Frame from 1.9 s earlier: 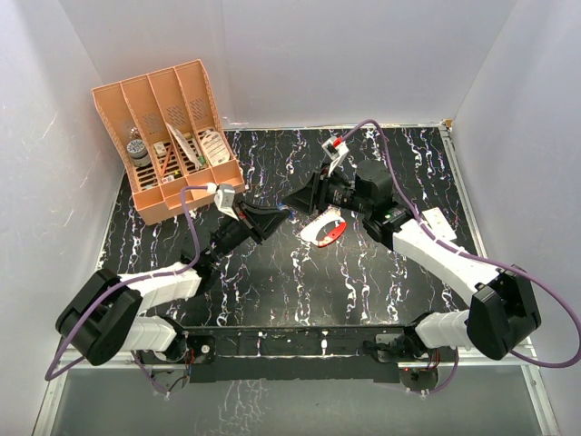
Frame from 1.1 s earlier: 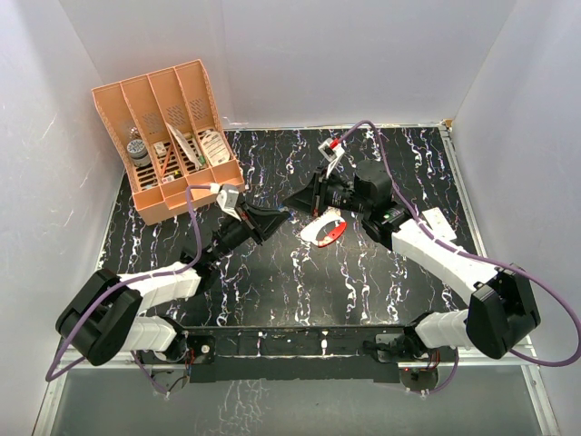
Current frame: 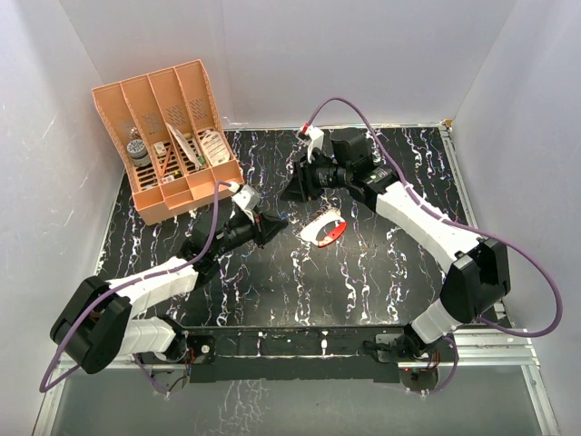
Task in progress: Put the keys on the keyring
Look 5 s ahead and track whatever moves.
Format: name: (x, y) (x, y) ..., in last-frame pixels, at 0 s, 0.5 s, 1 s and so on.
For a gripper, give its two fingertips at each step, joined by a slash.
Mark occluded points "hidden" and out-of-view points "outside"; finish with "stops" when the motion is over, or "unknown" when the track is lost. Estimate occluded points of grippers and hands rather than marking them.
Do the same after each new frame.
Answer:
robot's right gripper: (281, 195)/(286, 192) (282, 209)/(288, 205) (282, 206)/(284, 205) (283, 206)/(284, 205) (282, 203)/(283, 203) (284, 201)/(285, 201) (286, 204)/(287, 203) (287, 206)/(288, 205) (288, 203)/(289, 202) (292, 210)/(293, 209) (296, 217)/(297, 216)

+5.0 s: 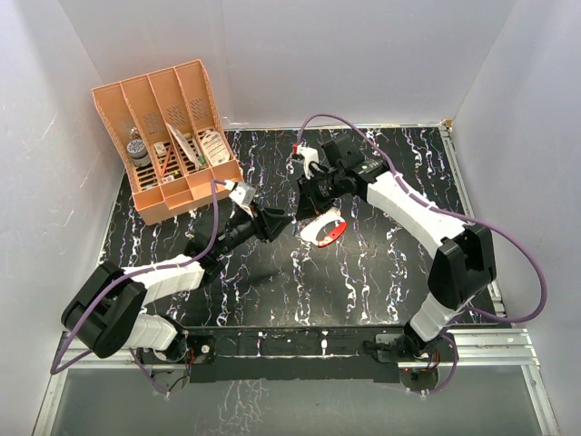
robot's left gripper: (284, 211)/(292, 217) (294, 224)/(299, 231) (297, 226)/(300, 232) (295, 224)/(297, 227) (296, 226)/(296, 227) (295, 225)/(295, 227) (294, 224)/(294, 225) (294, 223)/(294, 224) (292, 223)/(294, 227) (290, 219)/(295, 228) (283, 220)/(290, 230)
robot's right gripper: (296, 218)/(297, 217) (295, 213)/(295, 212) (289, 214)/(290, 213) (289, 216)/(290, 215) (287, 217)/(288, 216) (286, 216)/(287, 215) (286, 218)/(286, 217) stops

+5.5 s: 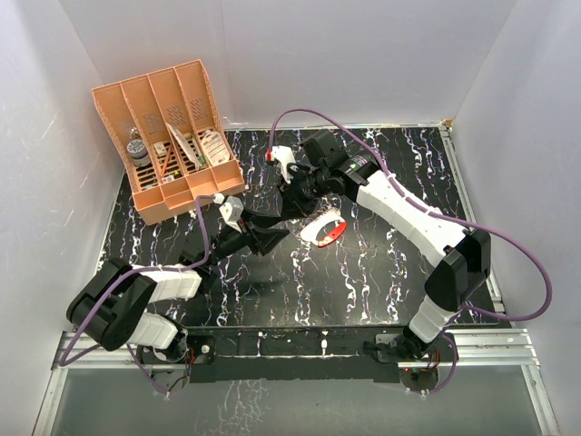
key with blue tag: (284, 225) (284, 226) (284, 226) (284, 226) (284, 225) (279, 218) (272, 218) stops
robot's left gripper: (281, 218)/(289, 229) (283, 215)/(290, 225) (287, 218)/(288, 220) (287, 219)/(288, 220) (286, 218)/(287, 219) (283, 205)/(284, 206) (277, 209)/(278, 209) (274, 209)/(275, 209) stops
robot's right gripper: (281, 217)/(282, 216) (280, 218)/(281, 217) (280, 218)/(281, 217) (280, 218)/(280, 217) (276, 206)/(282, 197) (283, 207)/(289, 200) (311, 180)/(320, 177) (317, 205)/(326, 204) (316, 213)/(323, 212) (314, 215)/(321, 214) (314, 215)/(316, 215)

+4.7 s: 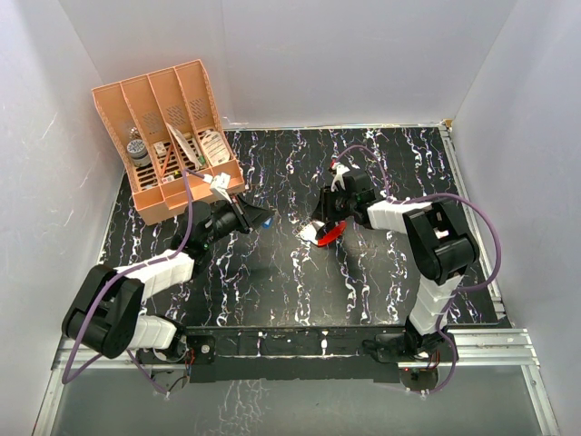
key with blue tag: (269, 221) (269, 221) (270, 215) (274, 216) (278, 217) (281, 217) (285, 220) (287, 221) (288, 224) (287, 221) (285, 218)
metal keyring holder with red handle: (323, 228) (324, 231) (310, 210) (307, 213) (305, 216) (303, 219) stops
robot's left gripper: (272, 211)/(273, 211) (271, 211)/(272, 211) (273, 206)/(274, 206) (278, 207)/(279, 207) (281, 205)/(282, 206) (289, 211)/(290, 212) (295, 213)/(296, 213) (295, 214)/(296, 215) (296, 217)/(296, 218) (296, 218)/(297, 218) (291, 207)/(292, 207)
robot's right gripper: (313, 216)/(320, 215) (316, 216)/(317, 216) (316, 198)/(317, 197) (311, 202)/(312, 202) (310, 210)/(311, 209) (307, 208)/(307, 207) (301, 210)/(302, 209) (300, 211)/(300, 210) (298, 213)/(299, 212) (298, 213)/(298, 211) (302, 206)/(303, 205)

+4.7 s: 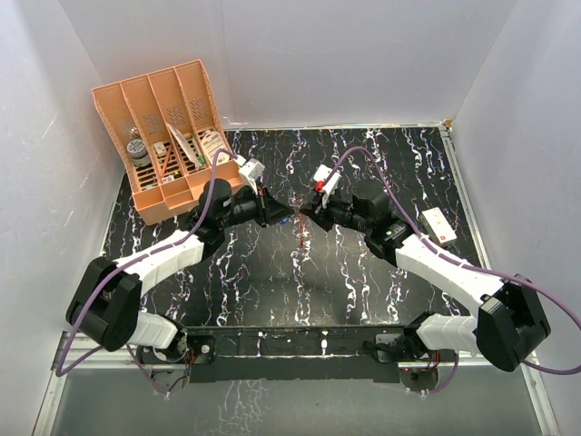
metal keyring holder with red handle: (301, 223) (305, 219) (305, 219) (305, 219) (304, 221) (305, 221) (307, 218) (305, 208) (301, 211) (293, 223) (292, 227)
robot's right gripper: (300, 208)/(301, 207) (304, 205)/(305, 203) (304, 203)/(304, 202) (303, 203)/(304, 202) (301, 206)/(302, 205) (297, 209)/(298, 207) (294, 208)/(295, 207) (292, 205)/(292, 204) stops

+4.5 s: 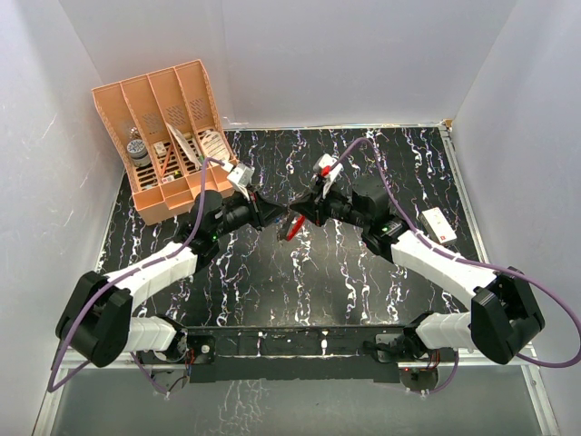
key with blue tag: (280, 218) (280, 221) (280, 225) (280, 228) (279, 232) (278, 232) (275, 228) (273, 217) (273, 204) (274, 191) (276, 183)
metal keyring holder with red handle: (292, 223) (292, 227) (292, 230) (291, 235) (290, 239) (290, 239) (287, 235) (284, 224) (285, 210) (285, 196) (289, 186)
robot's left gripper: (284, 206)/(285, 207) (283, 205)/(284, 206) (283, 215)/(284, 215) (284, 221)/(285, 222) (283, 223)/(285, 223) (283, 222)/(284, 222) (280, 220)/(281, 220) (279, 210)/(280, 210) (276, 202)/(277, 202) (277, 182)/(278, 183) (279, 170)/(280, 171)
robot's right gripper: (290, 204)/(290, 203) (289, 201)/(290, 200) (290, 211)/(290, 210) (291, 220)/(291, 219) (291, 224)/(292, 223) (289, 226)/(290, 225) (285, 224)/(286, 222) (279, 210)/(286, 202) (303, 195)/(315, 190) (298, 201)/(314, 203) (298, 198)/(304, 202)

